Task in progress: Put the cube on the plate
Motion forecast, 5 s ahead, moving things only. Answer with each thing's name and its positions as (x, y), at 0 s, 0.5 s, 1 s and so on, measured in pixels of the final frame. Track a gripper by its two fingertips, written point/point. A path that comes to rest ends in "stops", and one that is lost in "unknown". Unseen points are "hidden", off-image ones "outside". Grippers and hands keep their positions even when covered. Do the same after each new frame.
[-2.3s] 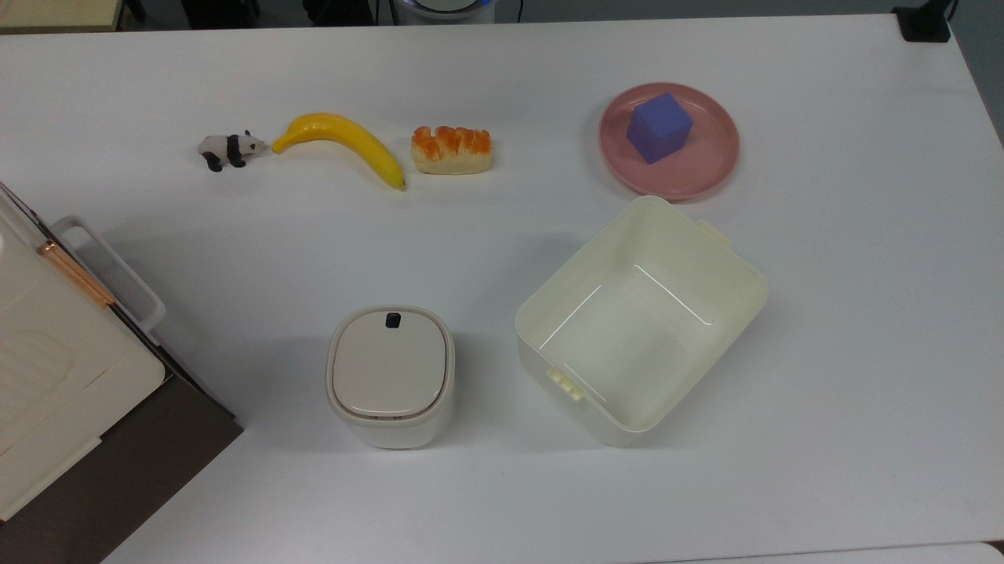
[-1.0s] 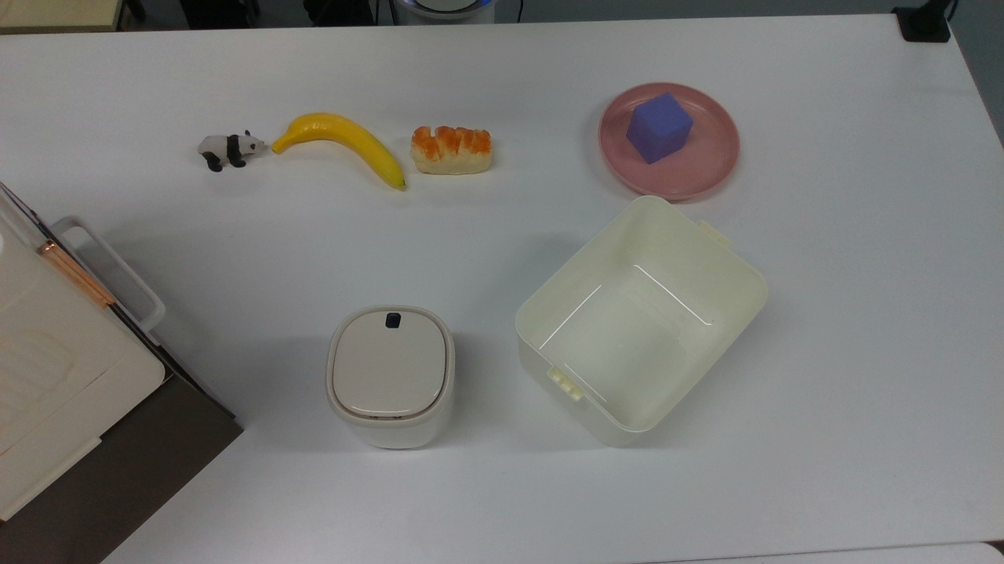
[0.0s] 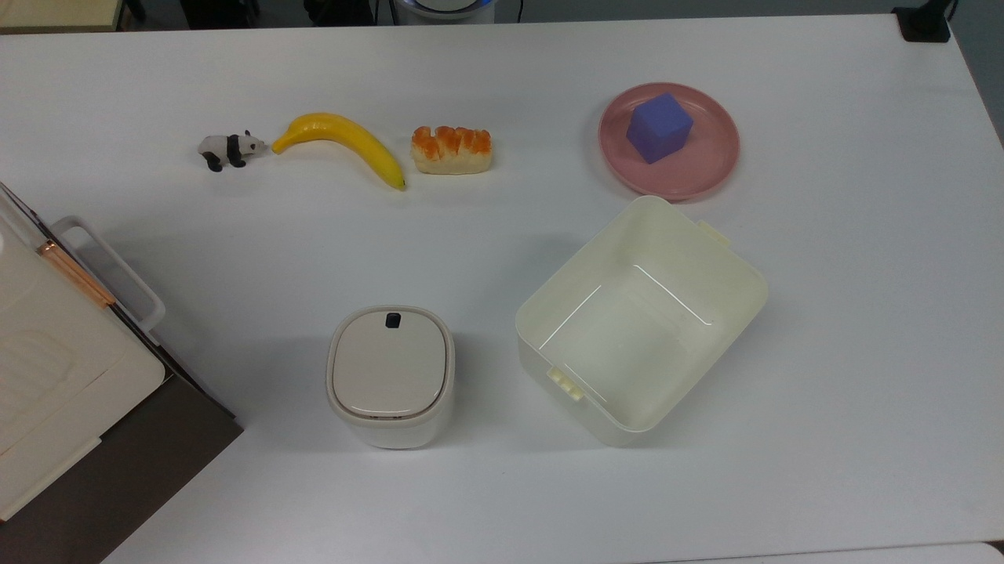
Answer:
black two-finger gripper: outside outside outside outside (449, 44)/(538, 41) (529, 66)/(606, 60) (592, 81)/(660, 76) (640, 77)/(704, 72) (665, 96)/(729, 88) (658, 111)/(719, 102) (633, 120)/(688, 111)

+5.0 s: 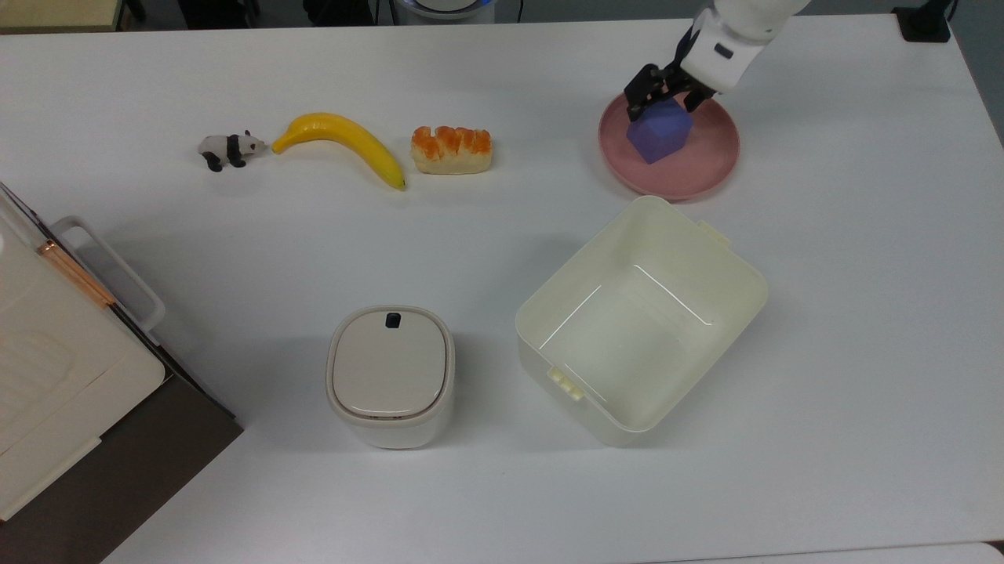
black two-finger gripper: (634, 119)/(689, 110) (622, 133)/(673, 123) (632, 135)/(683, 124) (646, 116)/(699, 105) (637, 121)/(692, 110) (632, 118)/(692, 108) (598, 98)/(673, 96) (496, 56)/(587, 58) outside outside outside

